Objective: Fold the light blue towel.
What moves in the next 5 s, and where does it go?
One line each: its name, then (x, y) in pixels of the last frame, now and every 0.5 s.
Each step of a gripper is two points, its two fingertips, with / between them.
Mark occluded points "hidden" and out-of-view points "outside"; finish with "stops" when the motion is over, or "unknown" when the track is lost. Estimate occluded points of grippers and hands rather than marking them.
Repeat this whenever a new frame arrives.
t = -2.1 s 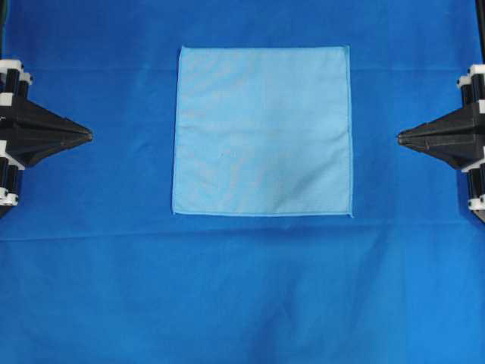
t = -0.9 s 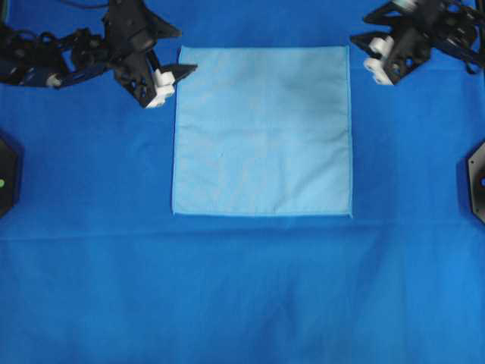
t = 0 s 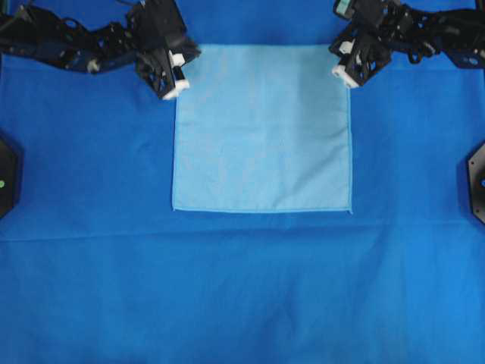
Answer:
light blue towel: (263, 128) (264, 127) (264, 131) (264, 147) (264, 163) stops
robot's left gripper: (195, 46)/(199, 55) (196, 50)/(198, 55) (201, 48)/(203, 53) (200, 116)/(201, 122) (195, 188)/(194, 193) (201, 196)/(200, 201) (204, 178)/(198, 215) (203, 125)/(201, 162) (202, 102)/(202, 138) (197, 104)/(198, 136) (193, 127)/(193, 132)
robot's right gripper: (331, 53)/(343, 36) (337, 49)/(344, 38) (337, 48)/(344, 37) (342, 102)/(347, 90) (339, 175)/(342, 162) (340, 188)/(344, 175) (337, 215)/(345, 174) (338, 148)/(354, 110) (338, 132)/(355, 95) (334, 137)/(351, 103) (337, 129)/(342, 117)

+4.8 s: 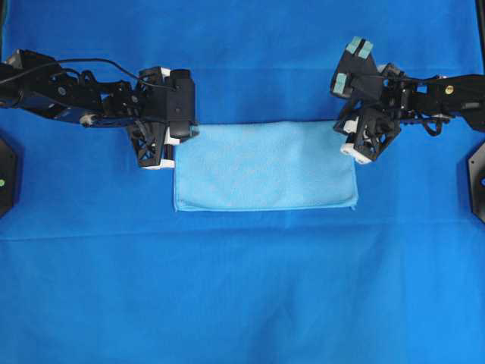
light blue towel: (265, 166) (266, 162) (271, 128) (272, 113) (272, 111) (273, 111) (302, 115) (338, 119) (319, 123) (298, 124) (285, 123)
robot's left gripper: (194, 121)/(194, 133) (194, 125)/(194, 131) (196, 98)/(196, 104) (192, 85)/(192, 92) (217, 133)/(216, 140) (278, 190)/(276, 197) (297, 192)/(294, 200) (362, 204)/(360, 211) (340, 203)/(339, 210) (268, 201)/(267, 207) (262, 199)/(261, 205)
robot's right gripper: (335, 133)/(346, 110) (339, 127)/(345, 115) (358, 97)/(365, 84) (362, 87)/(370, 72) (346, 50)/(354, 35) (281, 6)/outside (270, 3)/outside (331, 18)/(340, 3) (312, 29)/(319, 15) (261, 31)/(267, 17) (264, 32)/(271, 18)

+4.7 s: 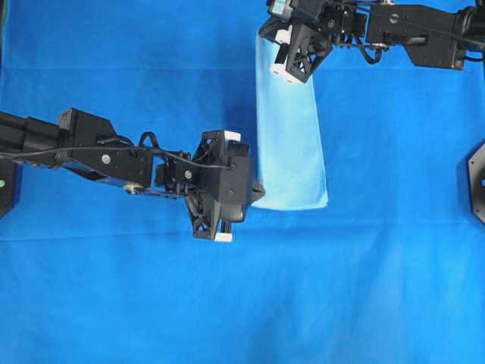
light blue towel: (289, 124) (281, 122) (275, 121) (275, 121) (275, 121) (275, 121) (275, 121) (275, 121) (275, 121) (276, 117) (276, 114)
robot's left gripper: (264, 201)/(263, 207) (261, 191)/(256, 215) (237, 170)/(227, 213) (209, 107)/(208, 155) (160, 76)/(167, 122) (159, 77)/(167, 122) (198, 55)/(209, 97) (227, 24)/(243, 59) (231, 14)/(248, 45) (240, 39)/(242, 45) (243, 16)/(245, 22)
robot's right gripper: (260, 31)/(266, 17) (265, 34)/(283, 2) (271, 28)/outside (306, 55)/(329, 14) (360, 105)/(377, 66) (360, 106)/(377, 67) (340, 79)/(361, 43) (301, 56)/(322, 22) (300, 51)/(321, 21) (308, 43)/(315, 32) (311, 33)/(320, 22)

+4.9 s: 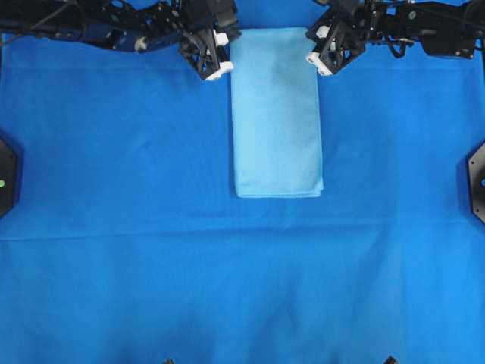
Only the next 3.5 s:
light blue towel: (276, 113) (275, 118) (274, 124) (273, 132) (273, 139) (273, 146) stops
robot's left gripper: (241, 25)/(244, 30) (242, 13)/(244, 19) (238, 67)/(240, 74) (230, 155)/(230, 162) (235, 162)/(235, 169) (239, 154)/(237, 189) (242, 143)/(238, 187) (207, 120)/(203, 171)
robot's right gripper: (310, 37)/(318, 26) (313, 26)/(321, 15) (321, 73)/(330, 61) (321, 145)/(328, 131) (322, 154)/(328, 140) (307, 177)/(325, 137) (313, 181)/(330, 140) (337, 167)/(355, 119)

